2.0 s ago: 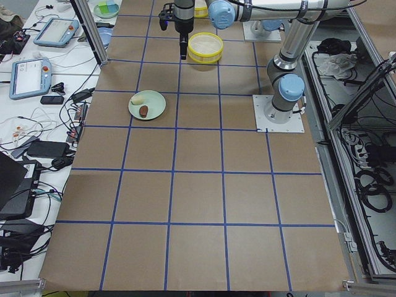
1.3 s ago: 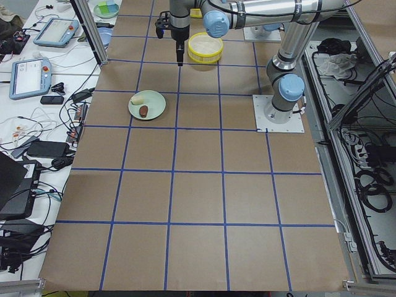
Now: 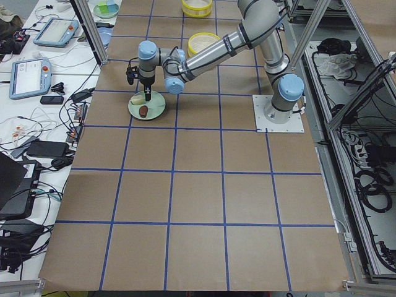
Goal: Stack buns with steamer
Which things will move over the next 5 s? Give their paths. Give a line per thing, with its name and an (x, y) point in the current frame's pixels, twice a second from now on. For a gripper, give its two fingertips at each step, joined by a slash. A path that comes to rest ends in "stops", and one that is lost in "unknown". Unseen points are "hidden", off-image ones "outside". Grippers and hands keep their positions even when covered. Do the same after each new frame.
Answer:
white bun: (137, 100) (137, 100) (137, 100) (140, 92) (144, 82) (164, 60) (184, 40) (193, 39) (195, 43) (196, 46) (197, 48)
robot's left gripper: (148, 100)/(147, 89) (145, 102)/(143, 92) (143, 102)/(143, 96) (142, 96)/(142, 95) (150, 80)/(150, 79) (169, 55)/(168, 55) (189, 39)/(189, 38) (204, 37)/(204, 37) (208, 37)/(208, 35) (205, 40)/(200, 29) (198, 43)/(193, 31)

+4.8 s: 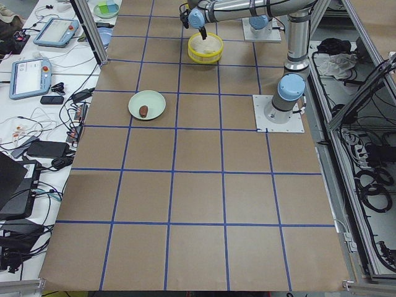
brown bun: (144, 111) (144, 111) (144, 111) (144, 111) (144, 111) (144, 111) (144, 111) (144, 111) (142, 109) (151, 83) (162, 54)
yellow steamer tier: (199, 2) (203, 10) (206, 18) (206, 25) (206, 33) (205, 37) stops
robot's left gripper: (204, 40)/(199, 29) (183, 53)/(180, 41) (167, 80)/(167, 69) (153, 91)/(154, 81) (143, 103)/(148, 92) (140, 109)/(146, 100) (140, 112)/(147, 103) (142, 112)/(146, 108) (142, 109)/(143, 108) (145, 88)/(145, 87) (160, 55)/(160, 54)
robot's right gripper: outside outside (205, 14)/(205, 14) (204, 25)/(204, 24) (204, 29)/(204, 28) (203, 30)/(203, 29) (203, 31)/(203, 29) (195, 21)/(194, 13) outside outside outside

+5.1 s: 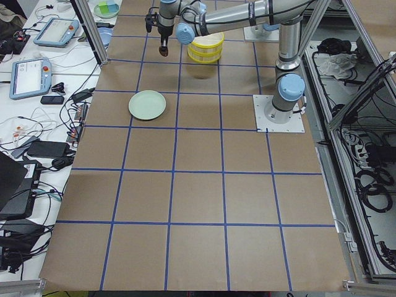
brown bun: (163, 51) (177, 46) (191, 41) (198, 39) stops
robot's left gripper: (163, 52)/(163, 50) (185, 29)/(184, 28) (200, 31)/(200, 29) (205, 34)/(200, 24) (194, 35)/(190, 22) (177, 44)/(175, 32) (173, 51)/(174, 39) (178, 51)/(179, 39) (182, 53)/(183, 42) stops

